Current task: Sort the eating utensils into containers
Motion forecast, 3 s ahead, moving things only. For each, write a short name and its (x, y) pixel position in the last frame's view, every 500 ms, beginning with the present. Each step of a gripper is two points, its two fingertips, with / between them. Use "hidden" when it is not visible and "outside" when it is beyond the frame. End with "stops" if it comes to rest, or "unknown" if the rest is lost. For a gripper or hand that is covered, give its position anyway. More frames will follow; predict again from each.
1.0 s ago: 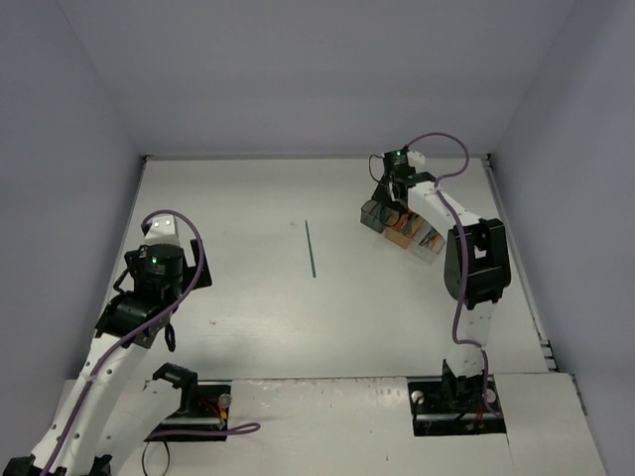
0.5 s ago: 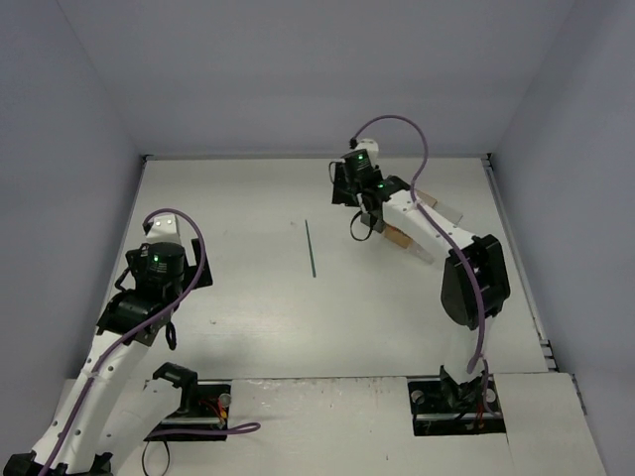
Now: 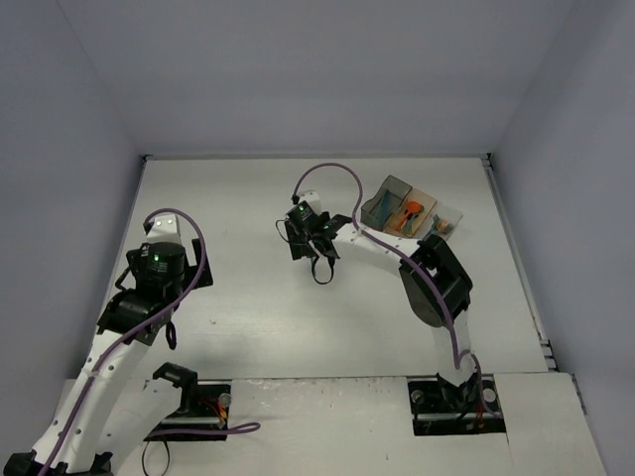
teal chopstick: (311, 248) (311, 248) (312, 246) (342, 213) (378, 197) (383, 203) (382, 205)
robot's right gripper: (300, 251)/(322, 246) (305, 258)/(317, 255) (306, 254)/(309, 253) (335, 221)/(338, 221) (378, 203)/(380, 204) (372, 198)/(384, 203) (421, 175)/(459, 185)

